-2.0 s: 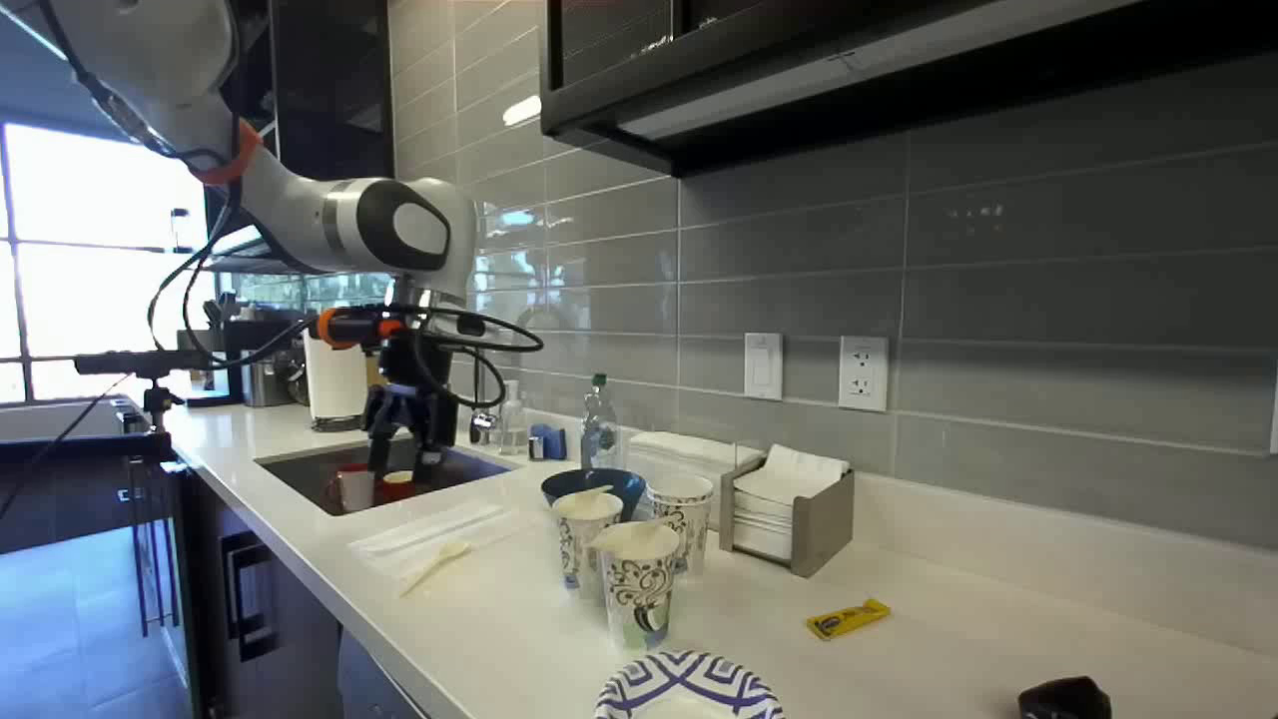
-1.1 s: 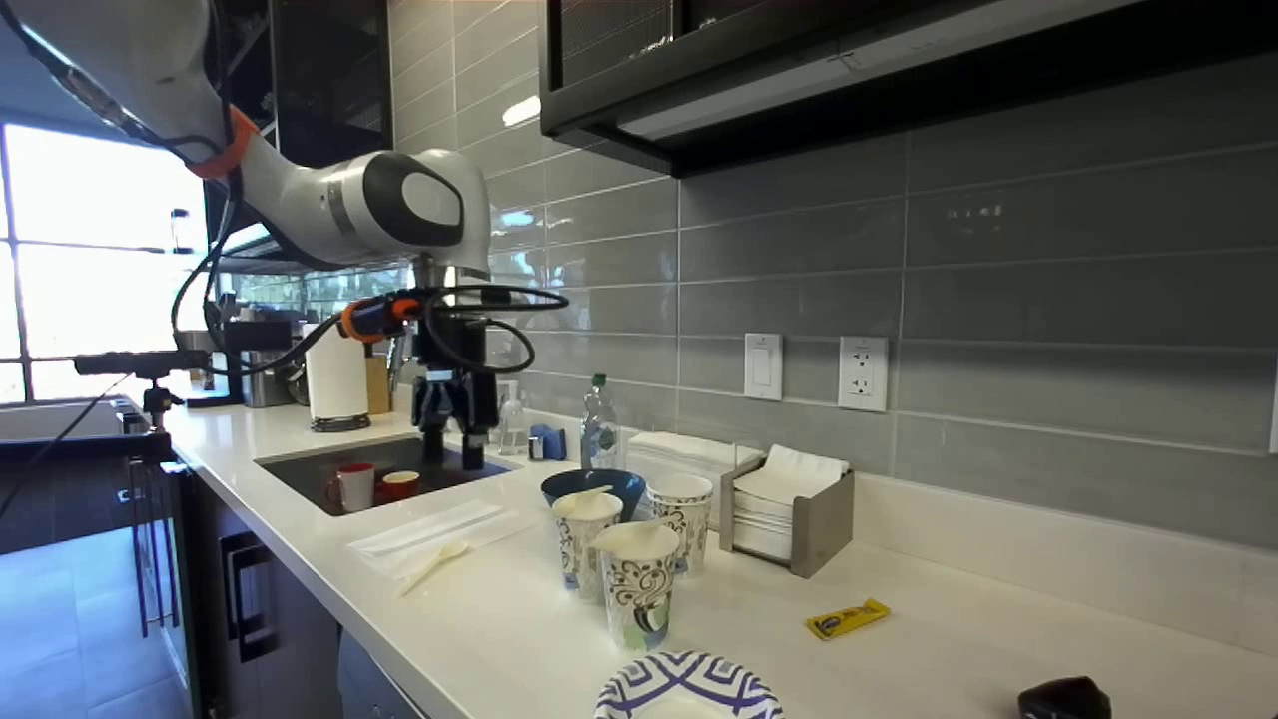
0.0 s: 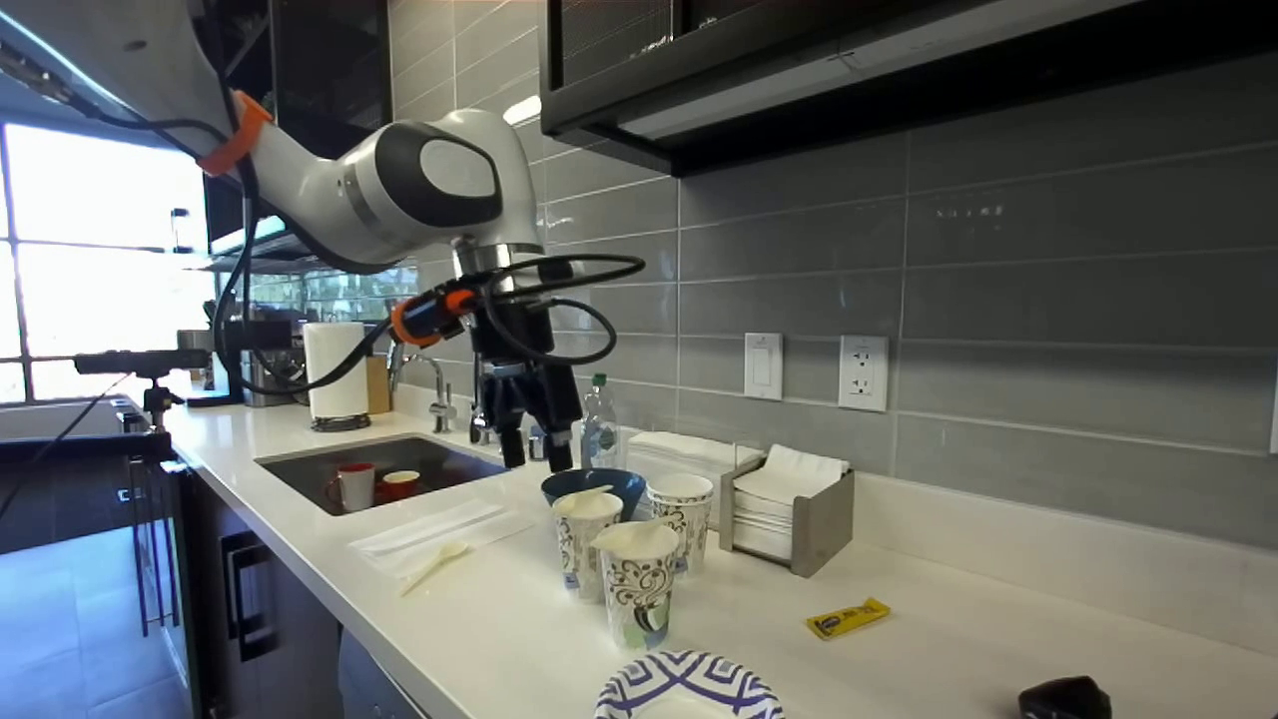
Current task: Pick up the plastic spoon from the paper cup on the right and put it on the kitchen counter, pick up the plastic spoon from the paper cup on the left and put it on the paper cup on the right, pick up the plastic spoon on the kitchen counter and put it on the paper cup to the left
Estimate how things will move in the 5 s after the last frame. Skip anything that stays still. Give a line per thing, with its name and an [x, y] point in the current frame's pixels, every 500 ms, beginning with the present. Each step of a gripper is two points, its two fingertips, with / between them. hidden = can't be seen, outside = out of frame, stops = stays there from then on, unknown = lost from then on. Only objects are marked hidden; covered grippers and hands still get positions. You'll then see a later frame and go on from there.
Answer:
cream plastic spoon: [629, 535] [629, 535] [629, 535] [629, 535] [629, 535] [629, 535] [629, 535] [629, 535] [629, 535] [629, 537] [609, 507]
gripper: [562, 468]/[519, 466] [605, 484]/[543, 484] [635, 507]/[566, 506] [645, 514]/[575, 509] [654, 518]/[587, 510] [656, 524]/[596, 516] [653, 531]/[607, 524] [654, 533]/[613, 526] [645, 535]/[623, 532] [643, 534]/[631, 532] [629, 502]/[617, 501]

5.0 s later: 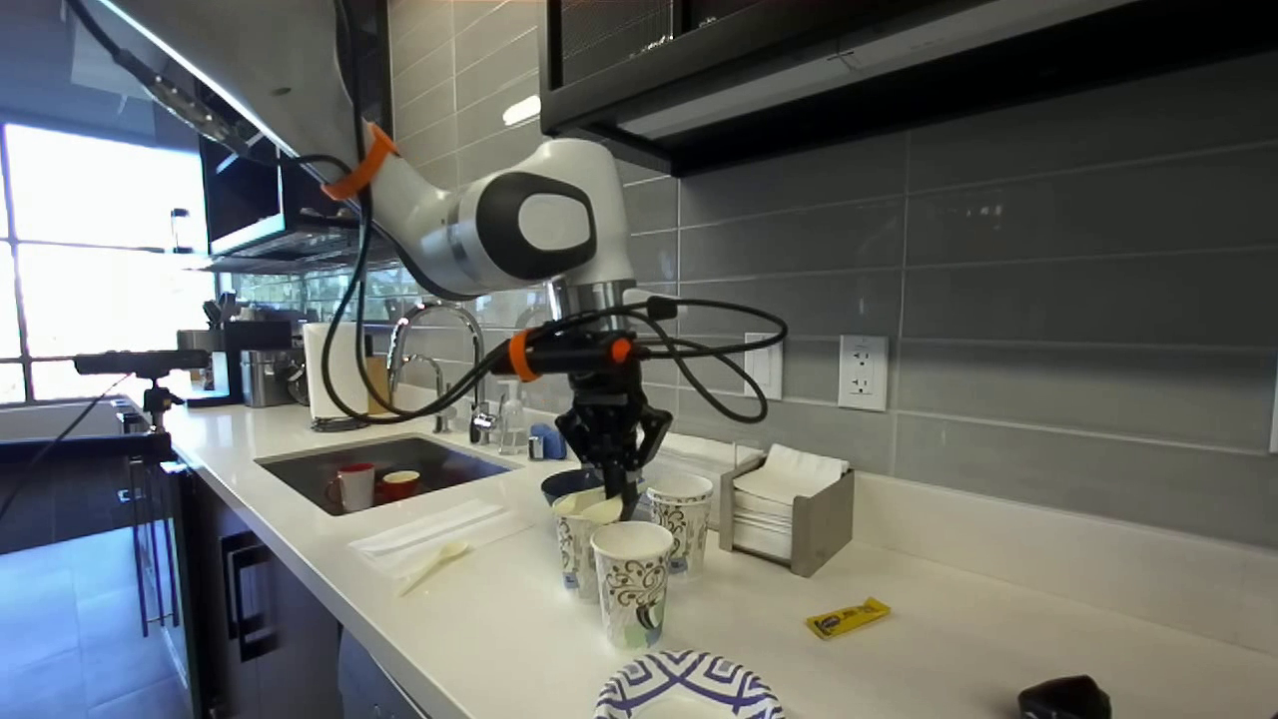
cream plastic spoon: [609, 507] [534, 496] [485, 507] [466, 534] [446, 560] [438, 591] [443, 603] stops
gripper: [629, 502]/[617, 501] [541, 492]/[529, 492] [498, 505]/[486, 505] [469, 508]/[457, 508] [439, 546]/[427, 545] [449, 588]/[438, 587] [458, 610]/[438, 607] [471, 581]/[416, 575] [464, 516]/[397, 516] [473, 506]/[406, 509] [512, 463]/[447, 473]

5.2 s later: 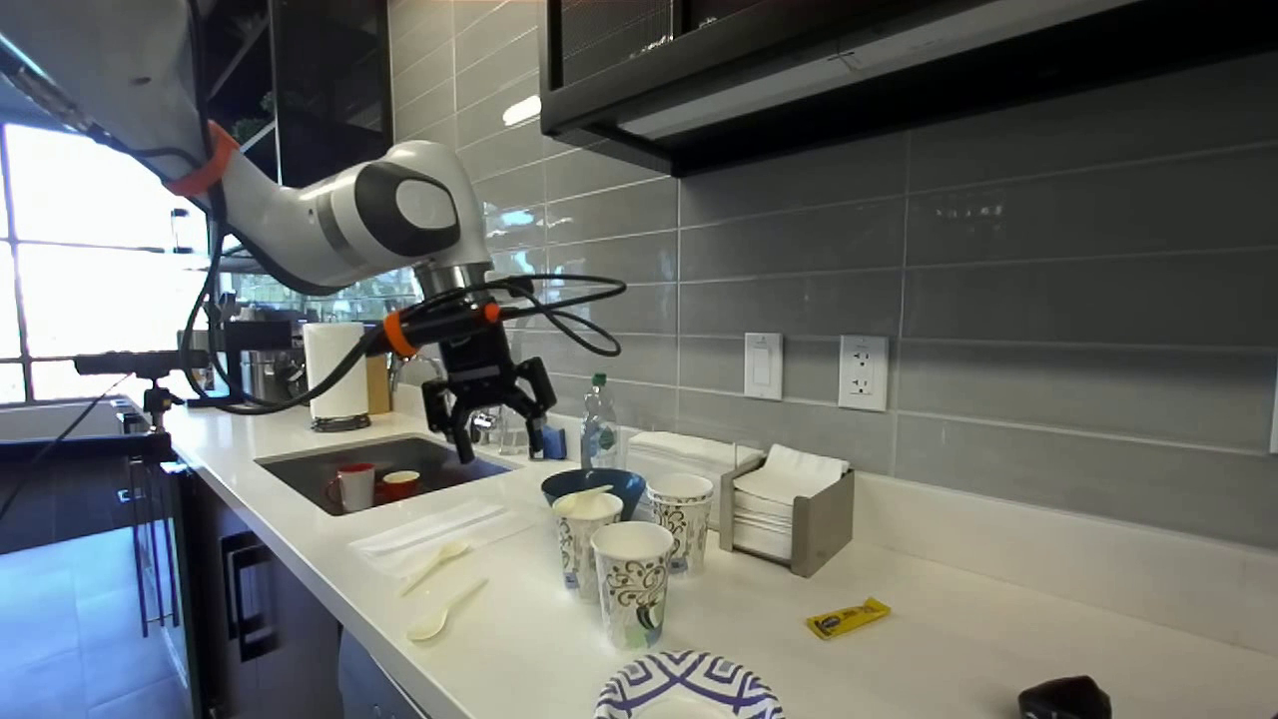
cream plastic spoon: [583, 497] [583, 497] [583, 497] [583, 497] [583, 497] [583, 499] [583, 501] [587, 484] [601, 504] [615, 526] [619, 532]
gripper: [536, 450]/[471, 461] [578, 459]/[512, 469] [598, 470]/[533, 478] [611, 477]/[546, 485] [613, 487]/[559, 493] [604, 494]/[574, 497] [594, 498]/[585, 499] [597, 481]/[589, 482] [621, 487]/[612, 487] [633, 522]/[624, 521] [634, 528]/[625, 527]

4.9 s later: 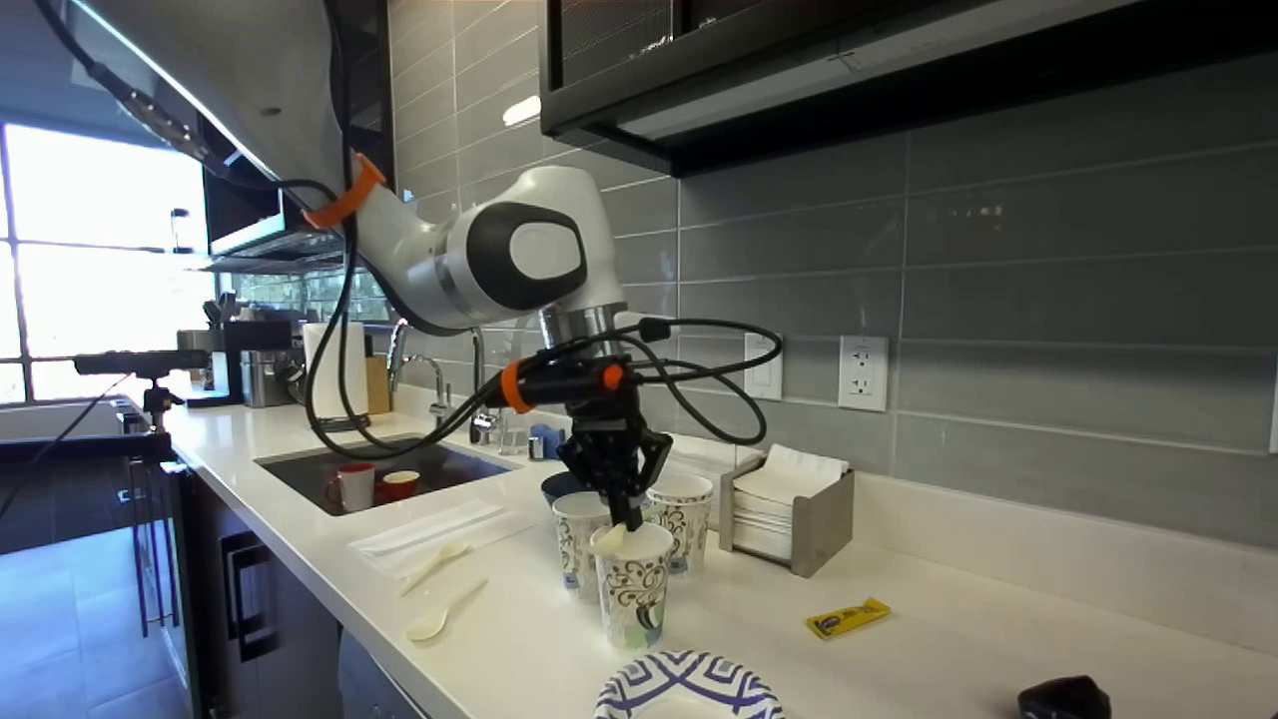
gripper: [634, 527]/[625, 526] [634, 529]/[625, 528] [633, 534]/[624, 533] [646, 530]/[611, 528] [657, 460]/[592, 468] [558, 430]/[494, 445] [458, 483]/[385, 487] [464, 551]/[390, 550] [480, 591]/[409, 587] [478, 603]/[428, 598] [463, 602]/[450, 601]

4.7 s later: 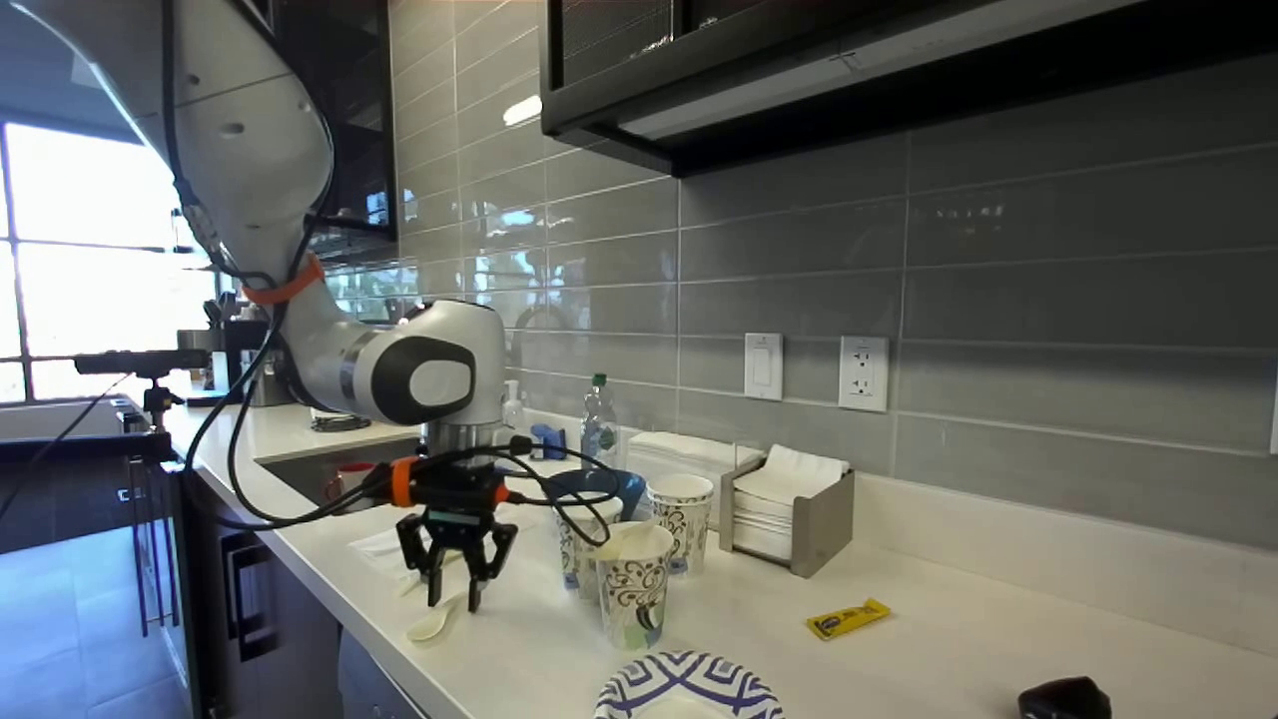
cream plastic spoon: [445, 611] [451, 602] [465, 541] [480, 476] [509, 476] [538, 481] [561, 487] [566, 492] [571, 498] stops
gripper: [472, 605]/[435, 601] [463, 594]/[454, 593] [464, 542]/[454, 542] [487, 471]/[477, 471] [541, 458]/[531, 458] [564, 473]/[555, 473] [574, 487]/[565, 486] [579, 495]/[570, 494] [583, 500]/[575, 499] [587, 502]/[578, 500] [606, 498]/[568, 492]

